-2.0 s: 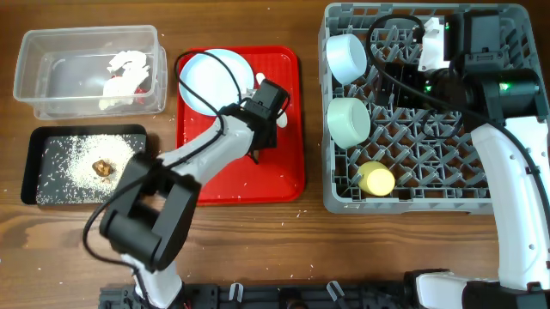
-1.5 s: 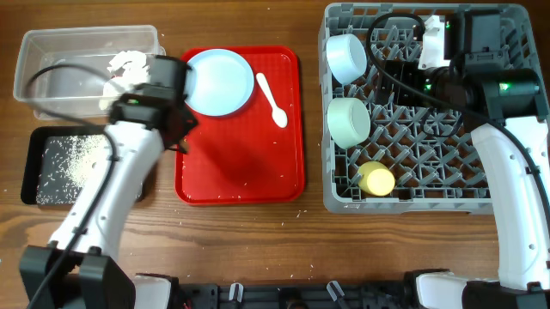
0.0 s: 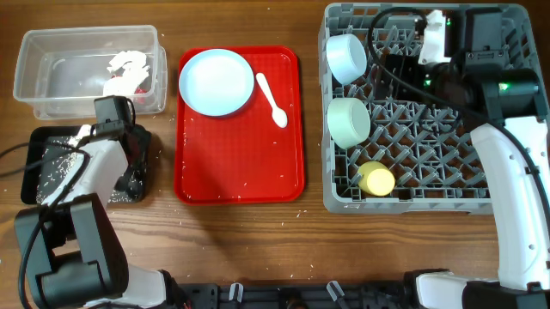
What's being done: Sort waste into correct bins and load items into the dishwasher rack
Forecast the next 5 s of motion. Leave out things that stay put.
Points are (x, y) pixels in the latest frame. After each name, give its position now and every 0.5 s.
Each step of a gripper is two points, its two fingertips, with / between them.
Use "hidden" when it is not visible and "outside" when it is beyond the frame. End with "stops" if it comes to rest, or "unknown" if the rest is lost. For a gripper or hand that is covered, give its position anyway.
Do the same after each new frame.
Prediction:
light blue plate: (216, 82) (216, 82) (216, 82) (217, 91) (226, 94) (267, 64) (328, 57) (376, 45) (394, 47) (398, 58) (400, 58)
robot's left gripper: (116, 178)/(135, 144) (93, 143)/(127, 112) stops
robot's right gripper: (370, 72)/(416, 76) (263, 51)/(294, 54) (242, 89)/(262, 96) (254, 97)/(255, 98) (260, 99)/(260, 99) (314, 49)/(314, 49) (393, 50)/(393, 50) (430, 31)/(430, 31) (432, 32)/(435, 30) (373, 34)/(423, 24) (256, 92)/(285, 85)

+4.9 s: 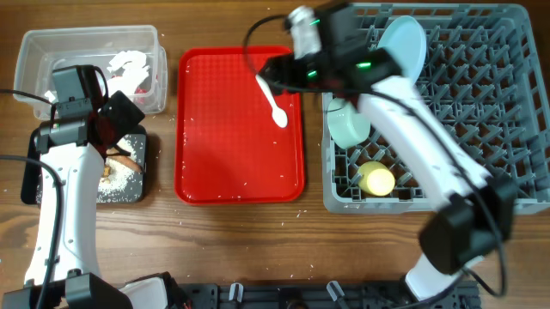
white plastic spoon: (272, 100) hidden hidden hidden hidden (403, 144) stops
robot's right gripper: (261, 76)/(293, 67) (268, 119)/(288, 113) (280, 124)/(281, 124) (313, 92)/(314, 92) (404, 122)/(405, 124) (385, 126)/(394, 139) (369, 113)/(410, 121) (378, 147)/(426, 147) (386, 114)/(439, 106) (393, 153)/(442, 149) (388, 158)/(434, 155)

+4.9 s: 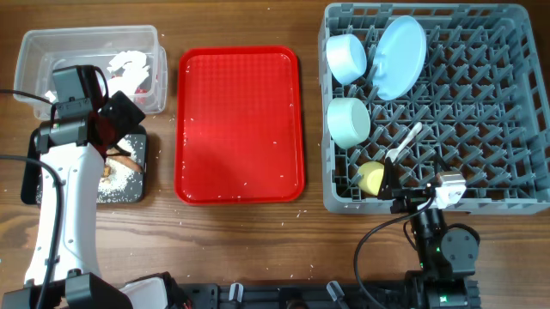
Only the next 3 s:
robot's left gripper: (94, 143)/(129, 112) (94, 143)/(129, 112) (96, 133)/(139, 104) (147, 157)/(184, 150) (148, 167)/(184, 160) stops

